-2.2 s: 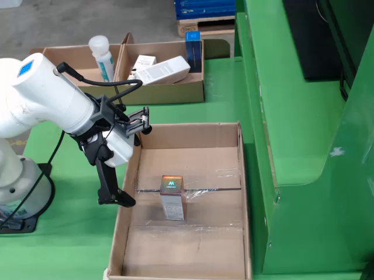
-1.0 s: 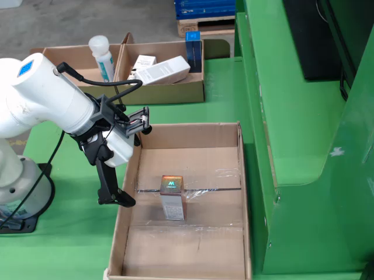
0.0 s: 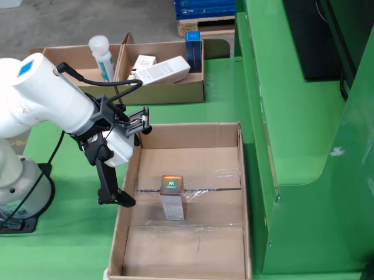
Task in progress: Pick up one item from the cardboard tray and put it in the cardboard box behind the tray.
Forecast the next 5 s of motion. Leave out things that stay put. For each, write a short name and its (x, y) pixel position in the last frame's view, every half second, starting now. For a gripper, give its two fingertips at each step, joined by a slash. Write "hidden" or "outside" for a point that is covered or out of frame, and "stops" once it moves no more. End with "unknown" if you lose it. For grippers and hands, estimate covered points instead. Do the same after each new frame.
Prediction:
robot's right gripper: (137, 143)/(135, 196) (137, 143)/(135, 196) (138, 142)/(136, 195) (134, 133)/(130, 181) (135, 117)/(132, 162) (143, 119)/(141, 165) (151, 127)/(148, 175) (156, 136)/(150, 185) (159, 139)/(154, 189) (162, 143)/(158, 192) (165, 145)/(162, 193)

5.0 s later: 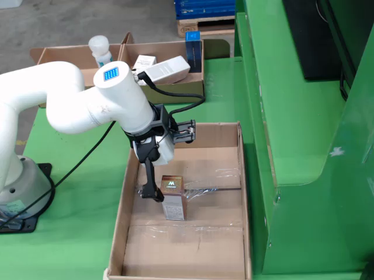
small copper and silver carton: (174, 198) (174, 198) (174, 198) (174, 198) (174, 198) (174, 198) (174, 198) (174, 198) (174, 198) (174, 194) (175, 190)
robot's right gripper: (165, 145)/(162, 193) (166, 145)/(163, 193) (165, 147)/(162, 195) (164, 150)/(161, 197) (166, 151)/(163, 199) (170, 150)/(167, 197) (170, 150)/(168, 197) (170, 151)/(168, 197) (172, 160)/(170, 194) (173, 170)/(172, 189) (173, 171)/(172, 190)

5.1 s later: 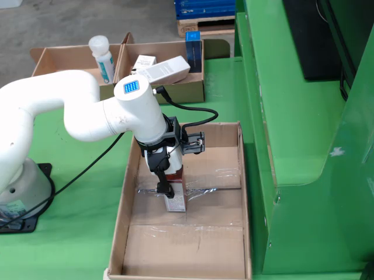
small copper and silver carton: (175, 189) (175, 189) (175, 189) (175, 189) (186, 184) (204, 157) (200, 138) (185, 124) (165, 114) (151, 107) (139, 88)
robot's right gripper: (173, 171)/(172, 190) (173, 171)/(172, 190) (173, 171)/(172, 190) (173, 167)/(173, 186) (179, 172)/(180, 190) (204, 140)/(208, 159) (201, 128)/(207, 147) (179, 108)/(189, 122) (157, 101)/(170, 112) (145, 100)/(159, 110) (127, 77)/(142, 85)

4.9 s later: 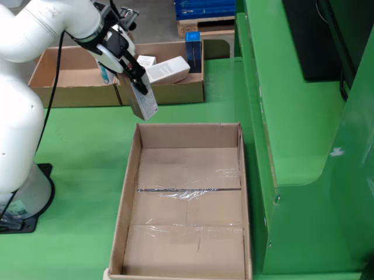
small copper and silver carton: (138, 93) (141, 72) (143, 51) (145, 40) (144, 36) (129, 38) (109, 42) (93, 43) (77, 45) (75, 37) (78, 36)
robot's right gripper: (128, 81)/(143, 88) (126, 57)/(141, 62) (130, 45)/(145, 48) (131, 34)/(146, 37) (131, 28)/(146, 30) (119, 33)/(136, 33) (95, 40)/(112, 38) (70, 51)/(87, 48) (60, 48)/(76, 43) (64, 41)/(79, 35) (64, 33)/(80, 29)

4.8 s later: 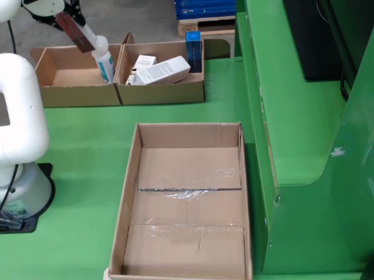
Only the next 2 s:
small copper and silver carton: (77, 32) (78, 43) (88, 64) (90, 68) (74, 58)
robot's right gripper: (63, 31)/(79, 27) (66, 40)/(83, 37) (78, 68)/(95, 68) (78, 71)/(95, 71) (62, 53)/(79, 52)

